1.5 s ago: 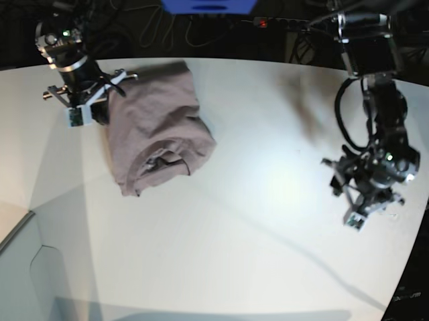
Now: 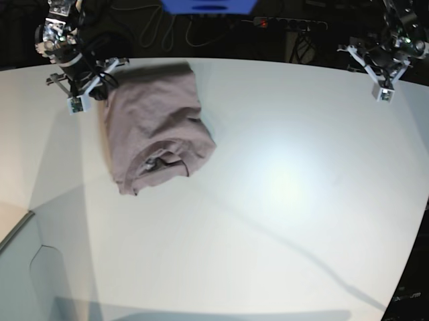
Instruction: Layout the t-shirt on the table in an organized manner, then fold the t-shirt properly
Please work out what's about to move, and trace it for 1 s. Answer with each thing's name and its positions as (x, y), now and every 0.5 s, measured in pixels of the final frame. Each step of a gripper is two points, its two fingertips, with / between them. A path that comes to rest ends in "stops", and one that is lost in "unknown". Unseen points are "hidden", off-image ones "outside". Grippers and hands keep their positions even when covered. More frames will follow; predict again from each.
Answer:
robot's left gripper: (367, 70)/(350, 67) (364, 55)/(348, 51) (317, 19)/(317, 19)
robot's right gripper: (104, 98)/(103, 98) (100, 89)/(99, 89) (83, 39)/(82, 39)

